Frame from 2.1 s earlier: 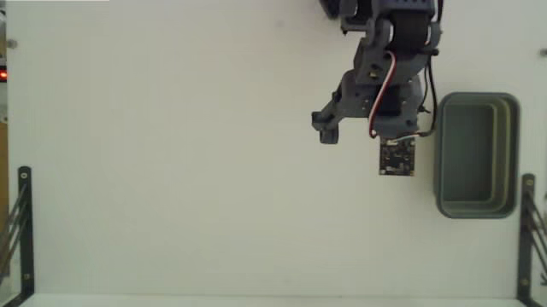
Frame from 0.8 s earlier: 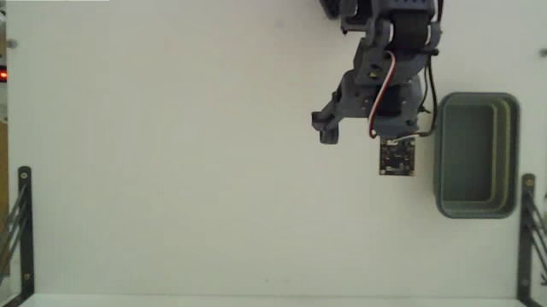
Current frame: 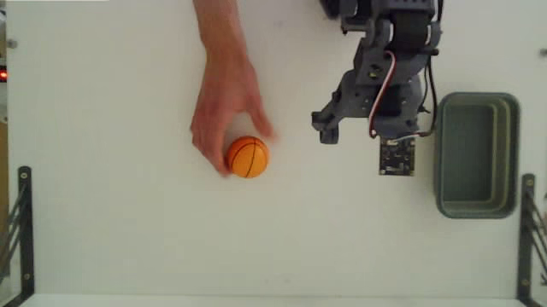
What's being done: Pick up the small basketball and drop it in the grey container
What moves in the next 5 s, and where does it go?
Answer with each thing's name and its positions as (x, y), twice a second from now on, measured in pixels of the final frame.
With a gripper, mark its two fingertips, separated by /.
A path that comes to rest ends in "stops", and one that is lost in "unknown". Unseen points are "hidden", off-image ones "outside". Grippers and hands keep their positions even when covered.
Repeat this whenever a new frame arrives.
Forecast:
small orange basketball: (248, 157) (244, 170) (244, 184) stops

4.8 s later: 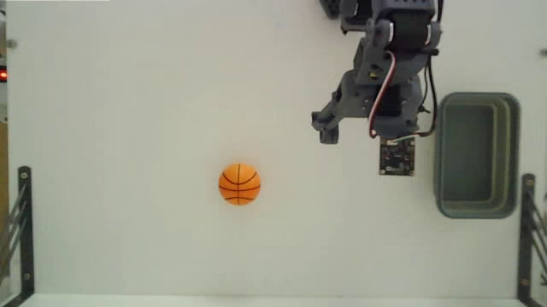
gripper: (372, 126)/(371, 58) (372, 126)/(371, 58) (370, 126)/(370, 58) (343, 123)/(357, 57) (317, 115)/(344, 55) (302, 108)/(337, 52) (302, 108)/(337, 52) (302, 108)/(337, 52) (302, 108)/(337, 52) (294, 121)/(330, 64) (285, 136)/(322, 78)

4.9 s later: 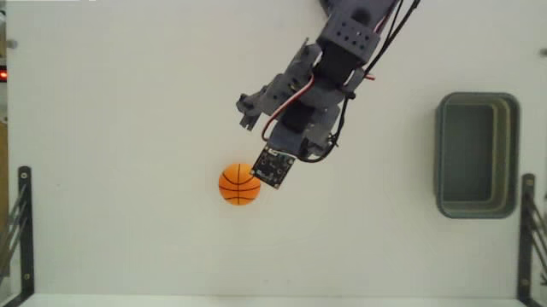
gripper: (287, 132)/(324, 74) (279, 146)/(316, 88) (271, 160)/(308, 102) (264, 172)/(301, 114) (260, 180)/(297, 121) (255, 189)/(292, 130) (253, 192)/(289, 133) (249, 200)/(285, 142) (246, 205)/(283, 146) stops

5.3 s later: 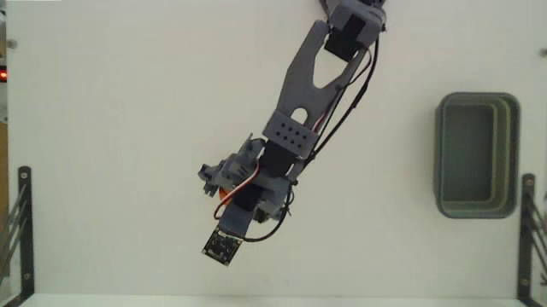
gripper: (246, 205)/(282, 147) (246, 203)/(282, 146) (246, 202)/(282, 146) (246, 203)/(281, 147) (247, 201)/(282, 145) (247, 201)/(282, 145) (247, 201)/(281, 147) (247, 201)/(279, 149) (246, 201)/(278, 151) (246, 202)/(276, 154) (246, 202)/(275, 156)

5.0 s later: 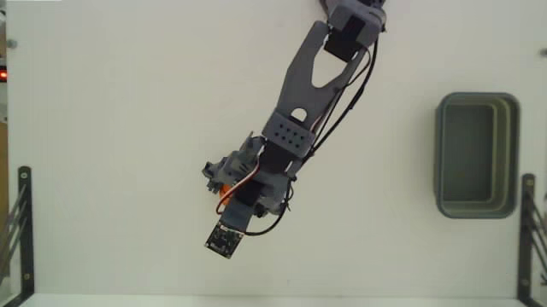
small orange basketball: (239, 187) (240, 187) (240, 188) (240, 188) (240, 188) (240, 188) (240, 189) (238, 193) (237, 197) (240, 199) (270, 210)
gripper: (246, 202)/(275, 156) (246, 202)/(273, 158) (246, 202)/(272, 161) (246, 202)/(271, 163) (246, 202)/(271, 163) (246, 202)/(271, 163) (246, 202)/(271, 162) (245, 207)/(271, 166) (244, 211)/(271, 168) (244, 211)/(271, 167) (272, 222)/(293, 175)

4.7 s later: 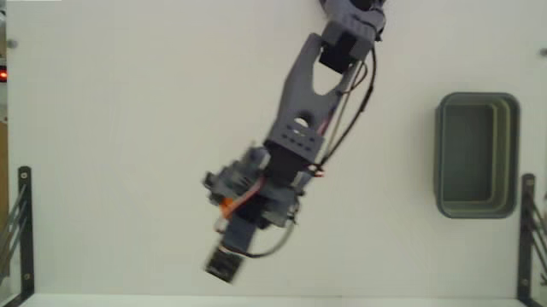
small orange basketball: (242, 200) (289, 217) (350, 210) (411, 202) (460, 187) (485, 169) (488, 168) (489, 167) (474, 159) (466, 146) (469, 136)
gripper: (250, 214)/(276, 169) (294, 225)/(310, 177) (359, 228)/(361, 176) (425, 212)/(411, 160) (475, 185)/(448, 136) (498, 166)/(465, 121) (501, 165)/(467, 120) (501, 165)/(467, 120) (504, 163)/(455, 99) stops

